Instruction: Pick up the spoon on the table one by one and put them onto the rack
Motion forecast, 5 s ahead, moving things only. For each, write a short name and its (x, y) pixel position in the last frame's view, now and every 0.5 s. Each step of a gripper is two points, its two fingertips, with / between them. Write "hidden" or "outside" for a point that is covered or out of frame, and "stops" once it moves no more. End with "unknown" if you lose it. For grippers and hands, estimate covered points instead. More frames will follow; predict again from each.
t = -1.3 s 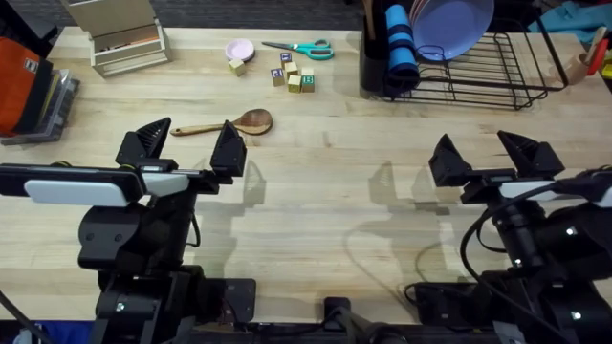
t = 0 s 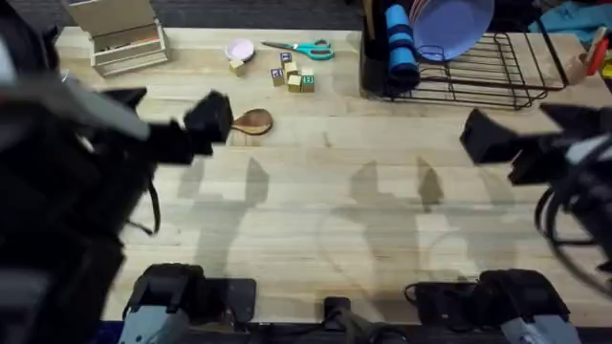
robot's left gripper: (145, 88)/(208, 89) (142, 24)/(208, 28) (149, 31)/(211, 59) (157, 57)/(201, 89) (188, 90)/(218, 118) (201, 107)/(227, 129) (205, 113)/(229, 134) (213, 110)/(231, 136) (219, 114)/(232, 134) (230, 123)/(230, 123) (237, 125)/(237, 125)
robot's right gripper: (481, 105)/(547, 101) (497, 18)/(568, 13) (487, 28)/(554, 24) (485, 29)/(552, 25) stops

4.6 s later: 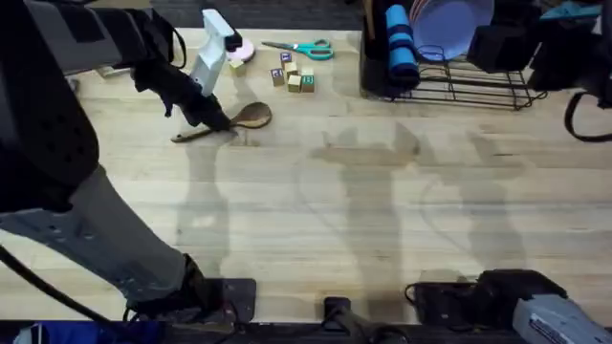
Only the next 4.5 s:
wooden spoon: (228, 122) (242, 119) (300, 15) hidden hidden (402, 10) (410, 23) stops
robot's left gripper: (230, 123)/(230, 123) (243, 119)/(243, 119) (305, 14)/(305, 14) outside outside outside (416, 18)/(416, 18) (401, 39)/(401, 40) (376, 35)/(398, 55) outside/(361, 14)

